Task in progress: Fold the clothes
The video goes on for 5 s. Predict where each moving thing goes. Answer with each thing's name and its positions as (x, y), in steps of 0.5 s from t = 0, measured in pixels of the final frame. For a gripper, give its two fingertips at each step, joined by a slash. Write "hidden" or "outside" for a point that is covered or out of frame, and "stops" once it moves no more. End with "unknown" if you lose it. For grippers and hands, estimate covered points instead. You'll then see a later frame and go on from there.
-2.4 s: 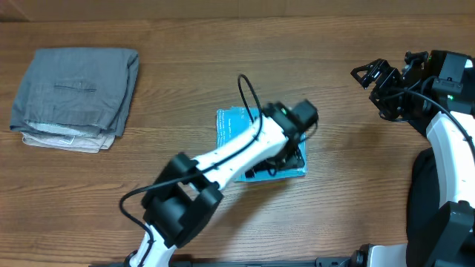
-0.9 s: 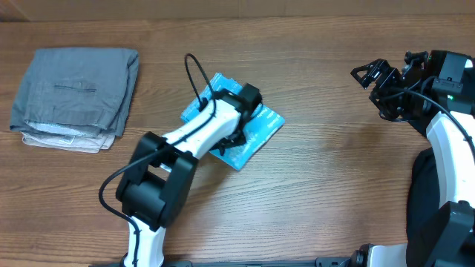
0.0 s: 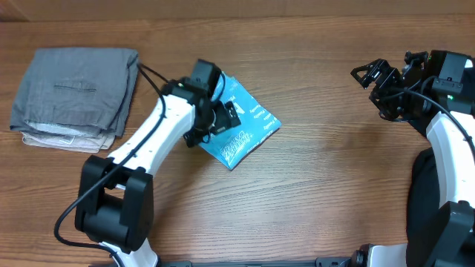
folded light blue printed T-shirt: (230, 119) (230, 119) (230, 120) (229, 120) (228, 121) (226, 122) (221, 128) stops
robot's left gripper: (203, 139)/(234, 123) (193, 133)/(223, 117) (189, 126)/(220, 112) (188, 135)/(219, 123) (185, 136)/(216, 124) (181, 135)/(213, 126) (174, 124)/(207, 117) (173, 129)/(206, 119) (175, 139)/(206, 128) stops

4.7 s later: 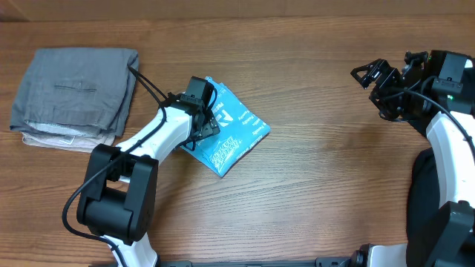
folded light blue printed T-shirt: (221, 128) (220, 129) (220, 130) (218, 132) (215, 136) (212, 139) (212, 139) (212, 139) (219, 136) (195, 114) (170, 90)
robot's left gripper: (175, 140)/(206, 129) (173, 143)/(205, 132) (175, 143)/(205, 132) (178, 142)/(205, 133) (168, 150)/(200, 140) (163, 143)/(196, 129) (169, 159)/(199, 143) (170, 160)/(198, 144) (191, 140)/(195, 138) (194, 118)/(195, 118) (166, 73)/(167, 74)

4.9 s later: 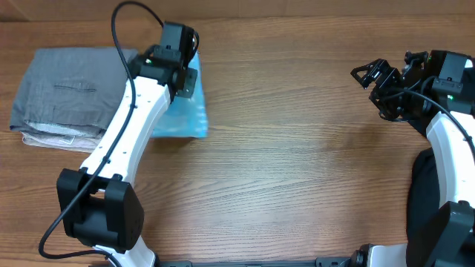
folded light blue printed T-shirt: (176, 96) (144, 69) (94, 65) (83, 62) (79, 72) (74, 83) (75, 84) (78, 84) stops
robot's left gripper: (172, 80)/(174, 80) (140, 54)/(142, 55) (76, 52)/(77, 53) (66, 39)/(67, 39) (51, 59)/(52, 60) outside/(38, 65) (77, 78)/(81, 75) (116, 100)/(119, 97) (87, 61)/(95, 57) (96, 62)/(127, 49) (96, 62)/(127, 49)

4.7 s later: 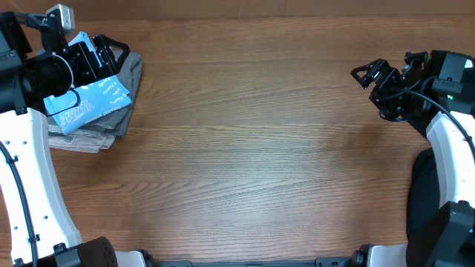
robot's right gripper: (352, 73)/(371, 96) (352, 73)/(371, 96) (352, 73)/(371, 96) (347, 66)/(369, 84) (360, 98)/(396, 96) (395, 162)/(435, 153) (377, 148)/(413, 144) (363, 141)/(395, 143) (339, 150)/(378, 149) stops

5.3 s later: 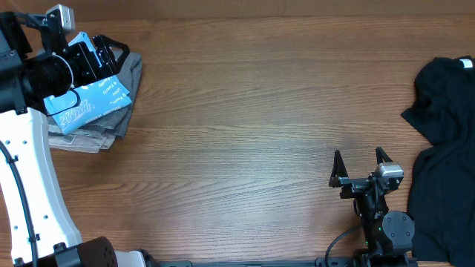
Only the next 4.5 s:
robot's left gripper: (96, 62)/(127, 49) (65, 66)/(112, 58) (87, 140)/(143, 146) (112, 164)/(157, 166) (115, 148)/(159, 152) (119, 152)/(159, 152) (122, 158)/(161, 156) stops

